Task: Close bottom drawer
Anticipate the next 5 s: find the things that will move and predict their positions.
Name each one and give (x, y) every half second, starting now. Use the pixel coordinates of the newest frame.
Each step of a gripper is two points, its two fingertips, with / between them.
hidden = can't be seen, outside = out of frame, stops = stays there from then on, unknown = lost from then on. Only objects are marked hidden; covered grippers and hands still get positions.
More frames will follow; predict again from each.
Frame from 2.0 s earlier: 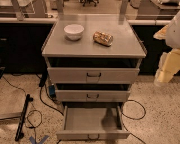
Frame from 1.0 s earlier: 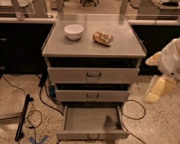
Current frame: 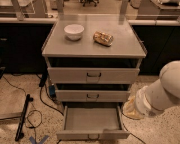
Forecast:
white gripper with yellow fingers: (124, 106)/(124, 113) (124, 108)/(123, 114) (124, 110)/(123, 116) (119, 119)/(118, 123) (116, 122)/(116, 125) (116, 125)/(115, 128) (116, 127)/(116, 130) (118, 128)/(117, 131) (118, 130)/(118, 133) stops

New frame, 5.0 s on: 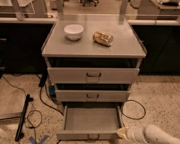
grey drawer with black handle: (93, 121) (93, 121) (93, 121) (93, 121) (93, 121) (93, 121) (93, 120) (92, 114) (92, 111) (92, 109) (92, 109)
white gripper with yellow fingers: (118, 130)/(117, 133) (114, 135)/(114, 137) (111, 138)/(111, 141) (109, 139)/(109, 142) (109, 139)/(109, 142) (109, 138)/(108, 142) (108, 134)/(103, 143) (107, 128)/(102, 139) (101, 121)/(101, 123) (102, 114)/(102, 116) (106, 114)/(105, 118)

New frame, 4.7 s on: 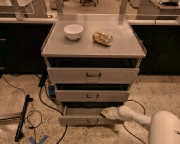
white gripper with yellow fingers: (102, 111)/(102, 113) (108, 116)/(106, 120) (115, 120)/(111, 127) (117, 124)/(114, 129) (115, 125)/(114, 127) (114, 125)/(114, 127) (111, 123)/(110, 126) (107, 121)/(107, 123) (107, 121)/(107, 123) (107, 120)/(106, 124) (109, 117)/(105, 128)

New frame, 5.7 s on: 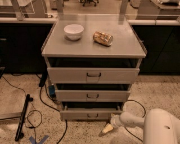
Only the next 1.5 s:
white gripper with yellow fingers: (112, 114)/(103, 132) (111, 113)/(102, 131) (110, 112)/(101, 130) (109, 111)/(100, 129)

